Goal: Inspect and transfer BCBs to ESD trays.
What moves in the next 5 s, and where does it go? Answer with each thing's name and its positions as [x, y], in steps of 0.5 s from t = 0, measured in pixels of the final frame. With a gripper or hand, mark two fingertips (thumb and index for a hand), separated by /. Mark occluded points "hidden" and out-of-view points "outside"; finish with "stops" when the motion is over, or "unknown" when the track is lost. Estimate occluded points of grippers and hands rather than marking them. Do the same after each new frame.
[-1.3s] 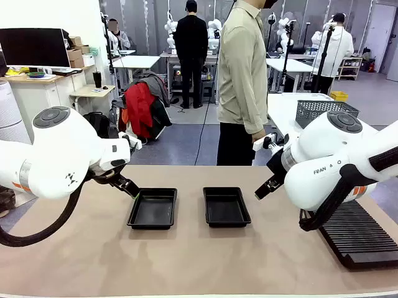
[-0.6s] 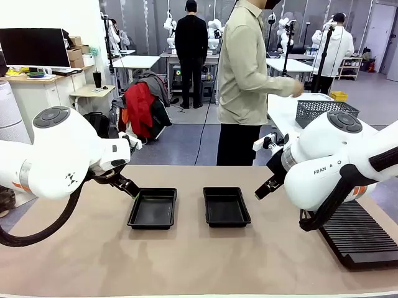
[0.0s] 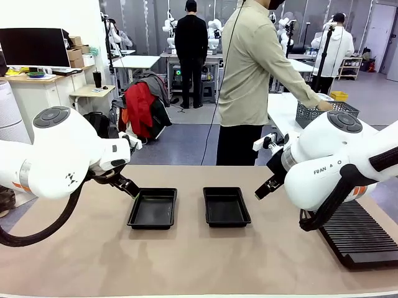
hand on the left: [331, 110]/[332, 114] [328, 96]/[329, 100] [324, 81]/[325, 86] [321, 66]/[322, 71] [310, 72]/[311, 78] [299, 78]/[300, 84] [293, 83]/[295, 88] [298, 78]/[300, 83] [305, 74]/[307, 77] [310, 72]/[311, 75] [312, 71]/[313, 74]
hand on the right: outside outside outside [313, 65]/[320, 63] [308, 69]/[318, 63] [304, 72]/[317, 63] [303, 74]/[318, 65] [304, 73]/[317, 65] [304, 72]/[313, 70] stops
robot's left gripper: [135, 196]/[116, 184] [135, 196]/[116, 184] [137, 195]/[117, 184] [133, 170]/[110, 164] [122, 124]/[96, 131] [106, 95]/[78, 110] [95, 79]/[67, 99] [94, 77]/[65, 97] [93, 77]/[64, 96] [98, 75]/[67, 93] [97, 72]/[63, 88]
robot's right gripper: [277, 183]/[258, 196] [277, 183]/[258, 196] [275, 183]/[256, 194] [288, 162]/[267, 165] [319, 134]/[299, 128] [351, 123]/[333, 108] [372, 104]/[354, 81] [376, 96]/[358, 73] [375, 95]/[357, 73] [393, 87]/[372, 65] outside/[382, 63]

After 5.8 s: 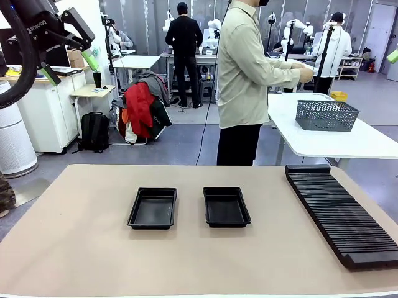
green circuit board: [307, 73] [309, 74] [313, 73] [314, 72] [313, 72] [314, 72] [313, 71] [312, 70] [298, 77] [284, 85] [299, 108]
hand on the left: [312, 71]/[313, 74] [312, 73]/[313, 78] [313, 72]/[317, 78] [316, 71]/[317, 77] [316, 73]/[316, 77] [315, 74]/[315, 78] [314, 73]/[313, 78] [313, 73]/[312, 77] [298, 78]/[298, 84] [284, 83]/[284, 91] [254, 108]/[254, 114]
hand on the right: [302, 70]/[309, 71] [303, 71]/[310, 72] outside outside outside [274, 91]/[278, 91] [274, 91]/[279, 91] [274, 91]/[278, 90] [278, 86]/[282, 87] [282, 81]/[286, 83] [301, 100]/[305, 104]

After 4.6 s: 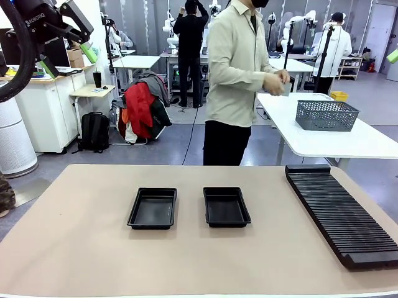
green circuit board: [281, 86] [303, 114] [325, 141] [328, 185] [328, 191] stops
hand on the left: [281, 84]/[282, 92] [248, 113]/[247, 119] [214, 143]/[212, 146] [206, 147]/[202, 151] [207, 147]/[204, 150] [201, 150]/[198, 153] [206, 149]/[202, 153] [226, 143]/[223, 147] [247, 137]/[244, 142] [280, 125]/[279, 129] [330, 106]/[335, 106]
hand on the right: [283, 80]/[287, 83] [306, 105]/[309, 109] [328, 131]/[331, 135] [330, 174]/[332, 179] [330, 182]/[333, 187] [307, 162]/[312, 166] [290, 146]/[297, 150] outside outside outside outside
robot's right gripper: outside/[388, 63] outside/[388, 63] outside/[388, 63] outside/[388, 63] outside/[388, 63] outside/[388, 63] outside/[388, 63] outside/[388, 63] outside/[388, 63] outside/[380, 89] [382, 107]/[371, 119]

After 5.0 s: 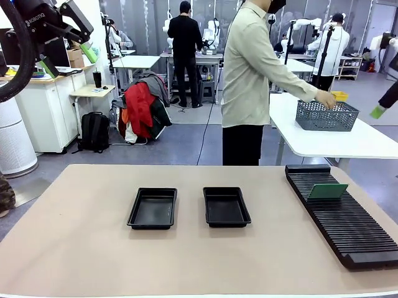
green circuit board: hidden hidden hidden hidden [316, 64] [317, 66] [320, 70] [319, 70] [317, 71] stops
hand on the left: [330, 106]/[335, 106] [327, 110]/[332, 111] [325, 114]/[330, 116] [329, 90]/[332, 91] [321, 63]/[323, 67] [322, 58]/[326, 55] [310, 73]/[312, 75] [307, 76]/[308, 81] [307, 75]/[308, 78] [307, 73]/[309, 76] [315, 67]/[318, 70]
hand on the right: outside outside outside outside [313, 60]/[320, 57] [314, 60]/[323, 55] [315, 70]/[329, 60] [313, 72]/[329, 60] [311, 70]/[324, 64] [308, 69]/[318, 68] [308, 65]/[315, 63]
robot's right gripper: [382, 107]/[371, 119] [360, 131]/[361, 148] [343, 150]/[352, 168] [331, 162]/[340, 179] [327, 171]/[337, 187] [327, 176]/[338, 192] [326, 177]/[338, 192] [326, 177]/[338, 192] [327, 180]/[338, 195] [326, 183]/[334, 195] [327, 186]/[333, 194]

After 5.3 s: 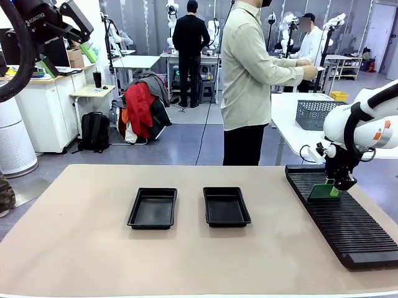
green circuit board: [328, 191] [328, 191] [327, 191] [328, 188] [345, 161] [369, 129] [371, 120] [371, 119] [371, 119] [361, 122] [315, 132]
green circuit board: [315, 70] [313, 72] [313, 73] [313, 73] [314, 75] [313, 78] [315, 72] [317, 69] [319, 66] [315, 66] [310, 69]
hand on the left: [315, 68]/[318, 71] [315, 69]/[318, 72] [315, 70]/[318, 73] [316, 70]/[318, 74] [317, 73]/[320, 76] [315, 76]/[318, 81] [319, 70]/[320, 76] [319, 68]/[319, 74] [318, 68]/[317, 72] [316, 68]/[316, 72] [313, 70]/[314, 74]
hand on the right: [306, 65]/[312, 65] [305, 67]/[312, 68] [305, 68]/[312, 68] [305, 68]/[312, 68] [305, 69]/[312, 70] [303, 70]/[309, 71] outside outside outside outside [297, 70]/[302, 71]
robot's right gripper: [328, 188]/[333, 194] [331, 188]/[333, 191] [332, 189]/[332, 190] [333, 185]/[333, 185] [348, 161]/[349, 161] [375, 127]/[375, 127] [377, 117]/[377, 118] [377, 117]/[377, 118] [377, 117]/[377, 118] [373, 119]/[373, 119] [313, 129]/[313, 129]

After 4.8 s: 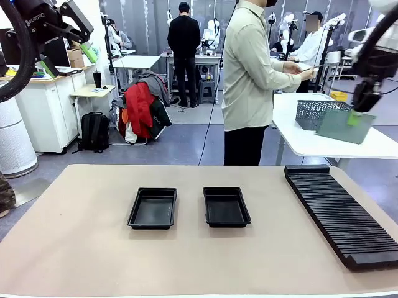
green circuit board: [345, 126] [269, 140] [220, 152] [186, 163] [165, 176] [151, 192] [146, 200] [147, 203] [147, 206] [147, 206] [150, 207]
hand on the left: [313, 70]/[314, 74] outside outside [256, 143]/[252, 147] outside [257, 148]/[254, 152] [256, 147]/[252, 151] [252, 145]/[249, 149] [251, 143]/[248, 148] outside outside
hand on the right: [297, 70]/[302, 71] outside outside [309, 104]/[314, 107] outside outside outside outside outside outside outside
robot's right gripper: [343, 126]/[343, 126] [276, 139]/[276, 139] [223, 153]/[223, 152] [185, 165]/[185, 164] [165, 175]/[164, 175] [153, 193]/[153, 192] [150, 197]/[150, 197] [150, 201]/[149, 201] [150, 203]/[150, 202] [151, 202]/[150, 202] [156, 205]/[146, 197]

